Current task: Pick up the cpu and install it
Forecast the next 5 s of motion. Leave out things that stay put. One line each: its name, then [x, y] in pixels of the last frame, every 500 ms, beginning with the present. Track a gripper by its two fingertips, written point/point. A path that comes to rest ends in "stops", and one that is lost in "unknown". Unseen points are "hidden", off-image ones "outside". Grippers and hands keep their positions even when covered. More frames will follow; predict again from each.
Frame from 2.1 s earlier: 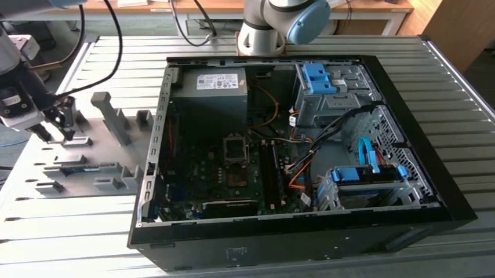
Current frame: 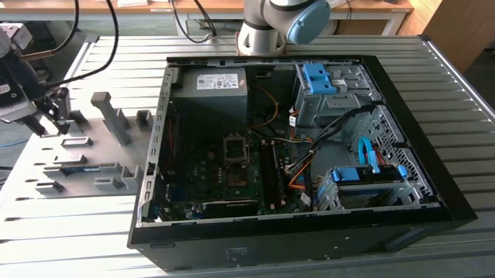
silver square CPU: [50, 130] [49, 128] [47, 125] [45, 124] [44, 122] [42, 120] [41, 119] [40, 117] [38, 116] [37, 115] [34, 113]
gripper: [66, 134]/[46, 135] [65, 132]/[44, 133] [63, 130]/[42, 131] [61, 128]/[40, 130] [60, 127]/[39, 128] [59, 125]/[37, 127] [57, 123]/[36, 125] [56, 122]/[34, 124] [55, 121]/[33, 122] [54, 119]/[32, 121] [52, 117]/[29, 119]

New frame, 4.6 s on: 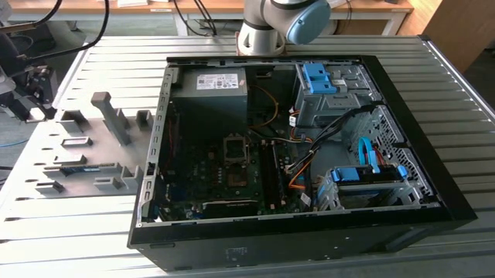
silver square CPU: [36, 115] [34, 112] [32, 110] [30, 108] [27, 105] [25, 103] [22, 100] [20, 98] [18, 96] [15, 93] [13, 90]
gripper: [53, 119]/[31, 121] [51, 117]/[29, 118] [49, 114]/[26, 116] [47, 112]/[24, 114] [45, 110]/[22, 112] [43, 107]/[19, 109] [41, 105]/[17, 107] [39, 103]/[15, 104] [36, 100]/[12, 102] [34, 98]/[10, 99] [32, 96]/[8, 97]

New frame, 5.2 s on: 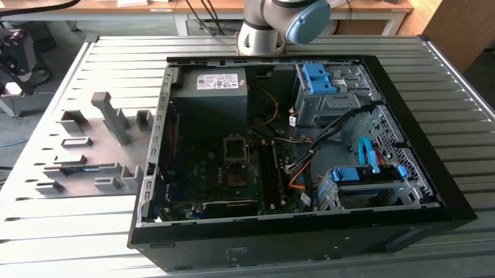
silver square CPU: [12, 90] [10, 87] [8, 85] [5, 83] [3, 80] [1, 77] [0, 74] [1, 72] [3, 71] [5, 70] [7, 69]
gripper: [32, 95]/[7, 96] [30, 93]/[5, 94] [28, 91]/[3, 92] [26, 89]/[0, 90] [24, 86]/outside [21, 83]/outside [17, 79]/outside [14, 76]/outside [14, 76]/outside [18, 76]/outside [28, 75]/[2, 77]

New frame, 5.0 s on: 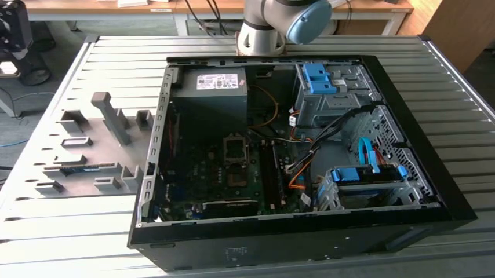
silver square CPU: [7, 69] [21, 69] [32, 69] [42, 69] [51, 69] [60, 68] [69, 68] [79, 68] [86, 68] [93, 68] [100, 68]
gripper: [28, 75]/[2, 77] [40, 75]/[13, 76] [51, 74]/[25, 76] [61, 74]/[35, 76] [70, 74]/[44, 75] [79, 74]/[53, 75] [87, 73]/[61, 75] [95, 73]/[69, 74] [103, 73]/[77, 74] [110, 73]/[85, 74] [117, 72]/[92, 74]

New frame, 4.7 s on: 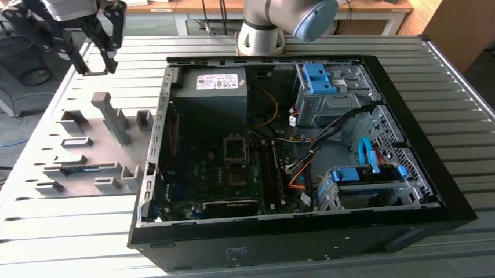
silver square CPU: [96, 68] [103, 68] [109, 67] [116, 67] [123, 67] [128, 67] [134, 67] [139, 67] [145, 67] [150, 67] [154, 67]
gripper: [113, 72]/[88, 74] [120, 72]/[95, 74] [126, 72]/[101, 73] [132, 72]/[107, 73] [138, 72]/[113, 73] [144, 71]/[119, 73] [149, 71]/[124, 73] [154, 71]/[130, 72] [160, 71]/[135, 72] [165, 71]/[140, 72] [169, 71]/[145, 72]

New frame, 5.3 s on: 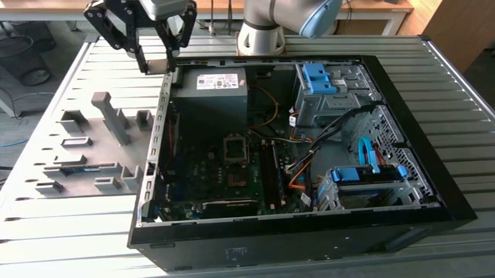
silver square CPU: [157, 66] [161, 66] [166, 66] [174, 66] [182, 65] [189, 64] [197, 63] [204, 62] [211, 63] [218, 63] [225, 64]
gripper: [172, 70]/[147, 72] [176, 70]/[151, 72] [180, 70]/[156, 71] [185, 70]/[161, 71] [198, 70]/[174, 71] [206, 69]/[182, 70] [210, 65]/[187, 66] [218, 65]/[195, 66] [229, 65]/[207, 67] [237, 67]/[214, 68] [240, 68]/[217, 69]

